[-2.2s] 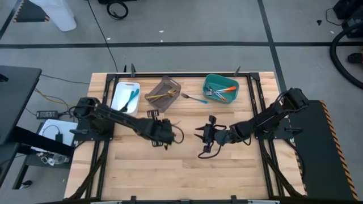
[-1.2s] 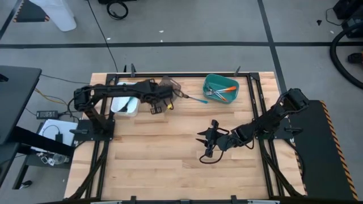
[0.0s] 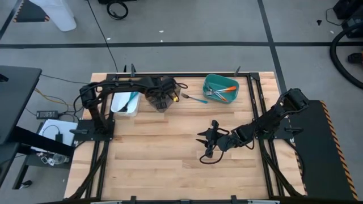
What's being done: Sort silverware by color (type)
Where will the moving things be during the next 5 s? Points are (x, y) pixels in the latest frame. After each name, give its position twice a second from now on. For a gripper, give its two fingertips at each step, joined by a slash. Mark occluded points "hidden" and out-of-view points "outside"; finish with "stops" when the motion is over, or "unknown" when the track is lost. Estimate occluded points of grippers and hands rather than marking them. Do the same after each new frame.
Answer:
robot's left gripper: (161, 92)/(162, 94) (163, 90)/(164, 94) (165, 90)/(166, 95) (163, 93)/(164, 97) (164, 94)/(164, 95) (160, 96)/(160, 96) (157, 93)/(157, 94) (157, 96)/(157, 97) (159, 96)/(160, 97) (166, 88)/(167, 93) (186, 85)/(186, 90)
robot's right gripper: (196, 139)/(198, 135) (196, 139)/(198, 135) (196, 139)/(198, 135) (196, 139)/(198, 135) (196, 139)/(198, 135) (196, 139)/(197, 135) (195, 138)/(196, 133) (195, 136)/(196, 131) (195, 136)/(196, 132) (195, 136)/(196, 131) (202, 128)/(204, 124)

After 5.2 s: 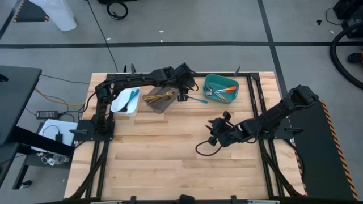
robot's left gripper: (189, 84)/(189, 90) (190, 88)/(190, 93) (186, 96)/(186, 101) (188, 108)/(188, 113) (185, 117)/(184, 123) (180, 122)/(181, 128) (178, 127)/(178, 132) (178, 128)/(179, 133) (177, 132)/(178, 138) (177, 138)/(177, 143) (177, 138)/(177, 143)
robot's right gripper: (206, 126)/(208, 122) (207, 127)/(209, 124) (207, 128)/(209, 125) (209, 129)/(210, 126) (206, 126)/(207, 123) (199, 121)/(200, 117) (197, 114)/(198, 110) (194, 109)/(196, 104) (190, 102)/(192, 98) stops

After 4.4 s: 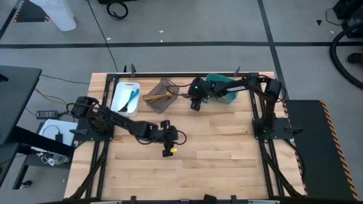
blue-handled fork: (194, 99) (194, 99) (194, 100) (194, 102) (193, 104) (193, 105) (188, 111) (183, 117) (181, 115) (183, 114) (184, 113)
robot's left gripper: (177, 137)/(177, 143) (177, 138)/(177, 143) (176, 137)/(176, 143) (174, 137)/(174, 143) (173, 137)/(173, 143) (173, 134)/(173, 140) (178, 127)/(176, 132) (184, 122)/(181, 126) (183, 119)/(181, 123) (181, 120)/(179, 124) (178, 120)/(177, 125)
robot's right gripper: (191, 100)/(192, 96) (191, 101)/(192, 97) (193, 103)/(193, 101) (193, 102)/(193, 102) (193, 104)/(193, 104) (191, 106)/(191, 106) (187, 114)/(187, 114) (181, 118)/(181, 118) (178, 116)/(178, 116) (182, 115)/(182, 115) (183, 112)/(183, 112)

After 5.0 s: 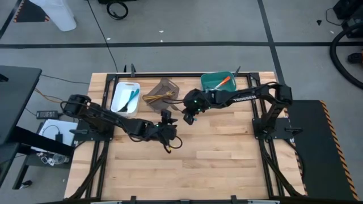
robot's left gripper: (178, 120)/(177, 125) (173, 122)/(173, 127) (172, 122)/(172, 127) (175, 120)/(177, 124) (177, 113)/(179, 117) (181, 110)/(183, 114) (183, 108)/(185, 113) (183, 108)/(185, 112) (184, 110)/(184, 110) (183, 109)/(183, 109) (171, 105)/(171, 106)
robot's right gripper: (183, 112)/(183, 112) (183, 111)/(183, 111) (184, 111)/(184, 111) (181, 111)/(181, 111) (182, 110)/(182, 110) (185, 112)/(185, 112) (183, 113)/(183, 113) (183, 112)/(183, 112) (183, 112)/(183, 112) (184, 113)/(185, 112) (183, 131)/(184, 127)

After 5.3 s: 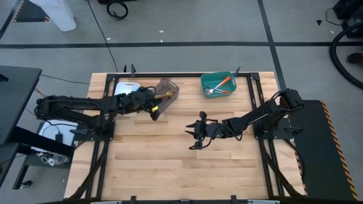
robot's left gripper: (163, 101)/(163, 101) (153, 93)/(153, 93) (139, 92)/(139, 92) (133, 96)/(133, 96) (131, 97)/(131, 97) (131, 93)/(134, 95) (143, 97)/(145, 100) (153, 99)/(154, 101) (156, 102)/(156, 103) (149, 102)/(149, 103) (144, 103)/(144, 103)
robot's right gripper: (185, 131)/(186, 127) (186, 131)/(187, 127) (186, 131)/(187, 127) (186, 131)/(187, 127) (186, 131)/(186, 127) (186, 131)/(186, 127) (187, 131)/(188, 127) (194, 122)/(195, 120) (204, 110)/(204, 108) (213, 98)/(213, 96) (221, 98)/(222, 96)

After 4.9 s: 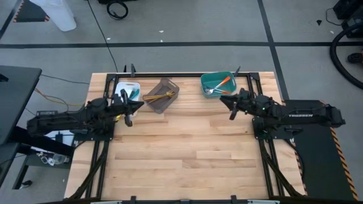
robot's right gripper: (220, 98)/(220, 96) (227, 96)/(228, 94) (226, 100)/(226, 99) stops

